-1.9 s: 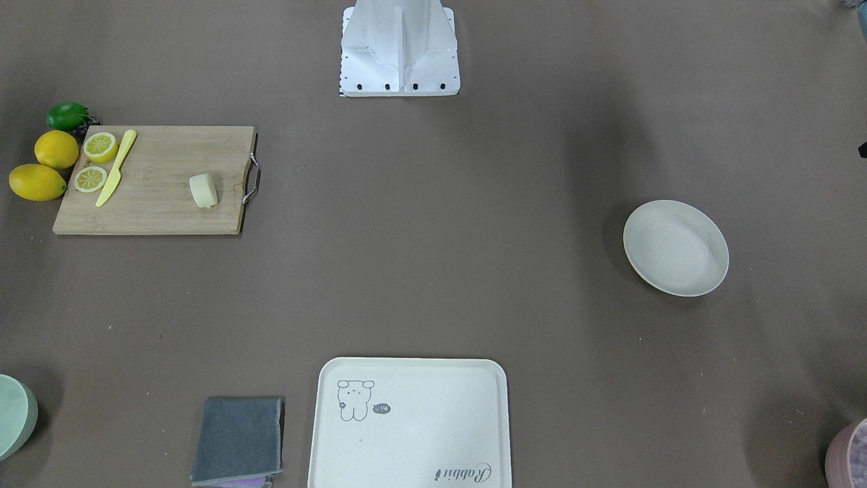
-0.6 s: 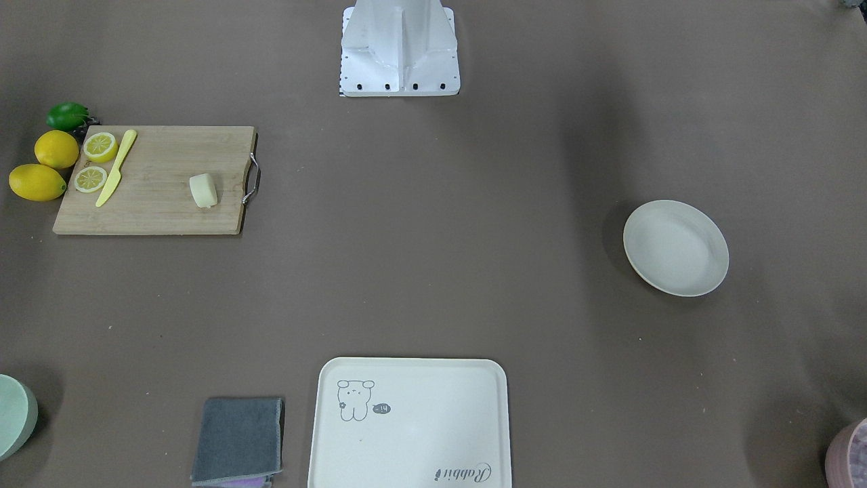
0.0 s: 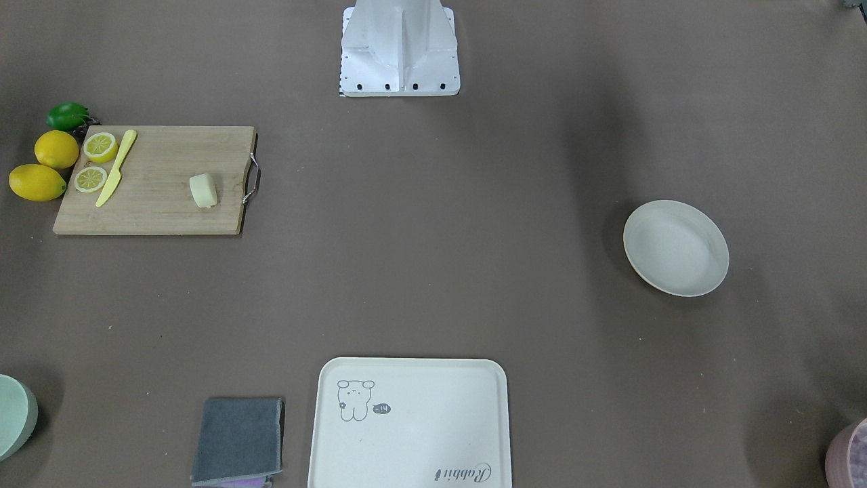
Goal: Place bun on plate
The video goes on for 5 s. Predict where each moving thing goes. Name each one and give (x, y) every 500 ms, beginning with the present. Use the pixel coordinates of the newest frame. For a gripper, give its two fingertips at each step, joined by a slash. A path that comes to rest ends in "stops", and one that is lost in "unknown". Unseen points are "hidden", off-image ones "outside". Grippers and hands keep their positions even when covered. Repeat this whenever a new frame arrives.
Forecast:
round cream plate: (676, 248) (676, 248) (676, 248) (676, 248) (676, 248) (672, 248) (668, 247) (624, 244) (518, 236) (429, 230) (405, 228)
robot's left gripper: outside outside/(825, 166) (827, 208)/(784, 204) (802, 228)/(760, 226) (762, 239)/(721, 237) (743, 246)/(705, 244) (727, 248)/(702, 246) (701, 248)/(699, 248) (589, 243)/(587, 243) (471, 219)/(469, 219) (446, 218)/(445, 218)
robot's right gripper: outside outside outside outside outside outside outside outside outside (69, 208)/(17, 221) (161, 197)/(111, 212)

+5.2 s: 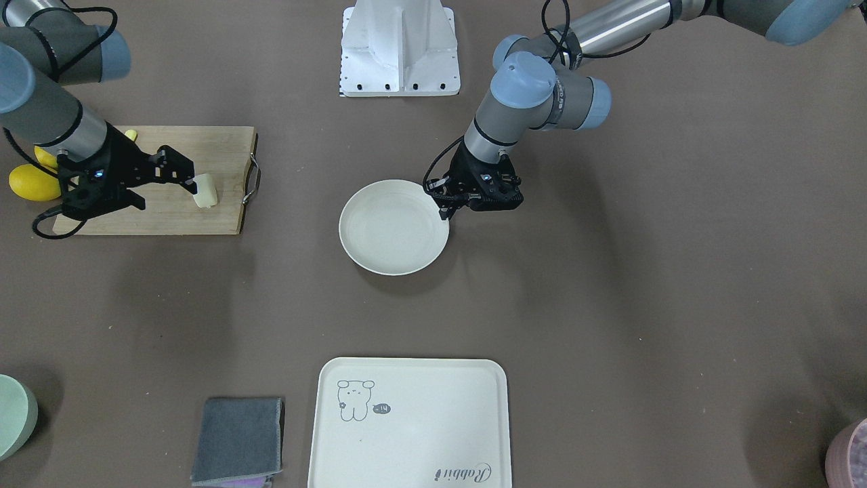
small white bun: (203, 190) (203, 190) (205, 190) (235, 194) (260, 197) hidden hidden hidden (402, 226) stops
robot's left gripper: (444, 218)/(443, 218) (445, 218)/(442, 218) (464, 213)/(426, 215) (466, 213)/(426, 215) (494, 222)/(454, 225) (580, 235)/(540, 237) (596, 235)/(556, 236) (595, 236)/(554, 237) (596, 237)/(555, 237) (667, 244)/(623, 242) (848, 231)/(795, 222)
robot's right gripper: (194, 192)/(146, 206) (232, 185)/(186, 198) (227, 185)/(192, 195) (212, 192)/(206, 193) (282, 195)/(277, 196) (379, 210)/(374, 211) (397, 228)/(388, 230) (409, 225)/(378, 229) (413, 223)/(365, 228) (277, 229)/(224, 238) (79, 228)/(21, 246)

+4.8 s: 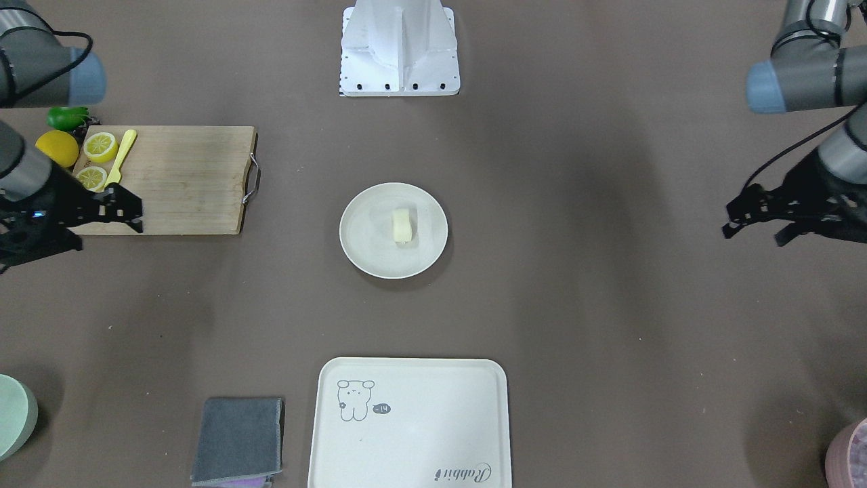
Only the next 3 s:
robot's left gripper: (772, 243)/(723, 235) outside outside stops
robot's right gripper: (146, 230)/(90, 246) outside outside outside stops

